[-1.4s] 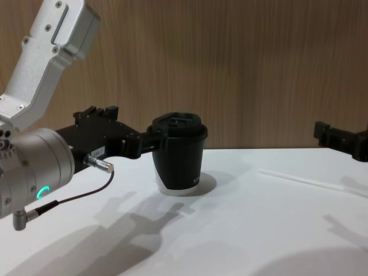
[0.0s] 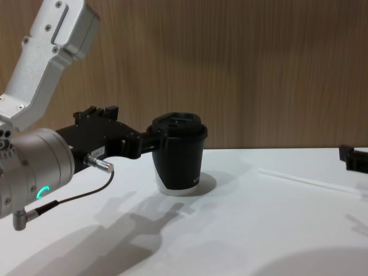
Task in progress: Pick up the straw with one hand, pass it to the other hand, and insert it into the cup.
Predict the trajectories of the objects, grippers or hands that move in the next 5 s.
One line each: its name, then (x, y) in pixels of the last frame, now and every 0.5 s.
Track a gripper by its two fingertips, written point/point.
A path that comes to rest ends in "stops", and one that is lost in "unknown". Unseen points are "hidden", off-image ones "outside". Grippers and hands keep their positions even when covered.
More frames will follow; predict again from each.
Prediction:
white straw: (316, 183) (316, 183) (316, 183) (316, 183) (316, 183) (316, 183) (316, 183) (316, 183) (316, 183) (319, 184) (324, 172)
right gripper: (341, 154)/(348, 152) (332, 161)/(350, 151) (322, 168)/(352, 151) (320, 173)/(355, 151) (327, 176)/(361, 156) (331, 176)/(365, 160) (329, 184)/(363, 169) (329, 193)/(362, 178) (336, 191)/(356, 182) (342, 192)/(351, 187) (346, 180)/(349, 178)

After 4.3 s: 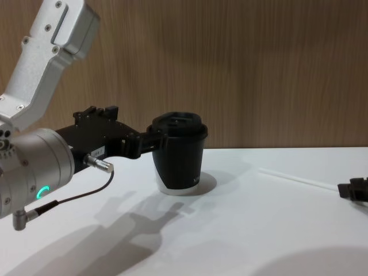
white straw: (316, 183) (324, 186) (325, 151) (322, 98) (308, 28) (306, 9) (308, 6) (307, 3) stops
left gripper: (165, 138)/(116, 112) (165, 138)/(116, 112) (165, 138)/(116, 112) (165, 138)/(116, 112) (165, 138)/(116, 112) (165, 138)/(116, 112) (166, 127)/(116, 106) (166, 90)/(117, 82) (164, 41)/(116, 47) outside outside
right gripper: (340, 191)/(352, 185) (346, 194)/(349, 191) (346, 160)/(349, 157) (340, 108)/(343, 105) (317, 34)/(321, 31) outside outside outside outside outside outside

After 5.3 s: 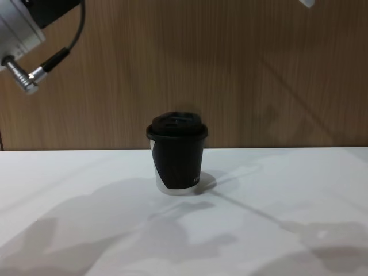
white straw: (307, 2) (307, 2) (307, 2) (307, 2) (307, 2) (307, 2) (301, 4) (274, 9) (229, 13) (195, 17) (173, 23)

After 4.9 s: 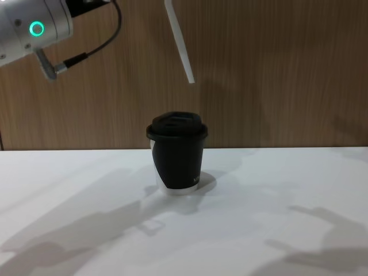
white straw: (174, 21) (172, 32) (169, 38) (164, 43) (166, 51) (166, 58) (168, 67) (168, 89) (165, 111) stops
left gripper: outside outside outside (174, 3)/(169, 2) (177, 13)/(172, 13) (177, 21)/(173, 20) (179, 31)/(174, 30) (183, 42)/(172, 40) (181, 46)/(153, 44) (167, 46)/(126, 46) (160, 59)/(120, 63)

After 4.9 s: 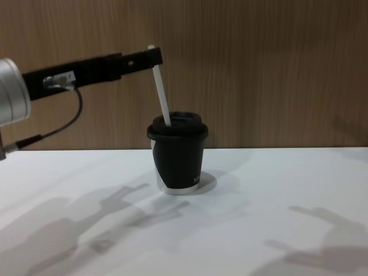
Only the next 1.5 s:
left gripper: (160, 56)/(120, 59) (160, 72)/(121, 77) (164, 77)/(125, 82) (168, 77)/(128, 82)

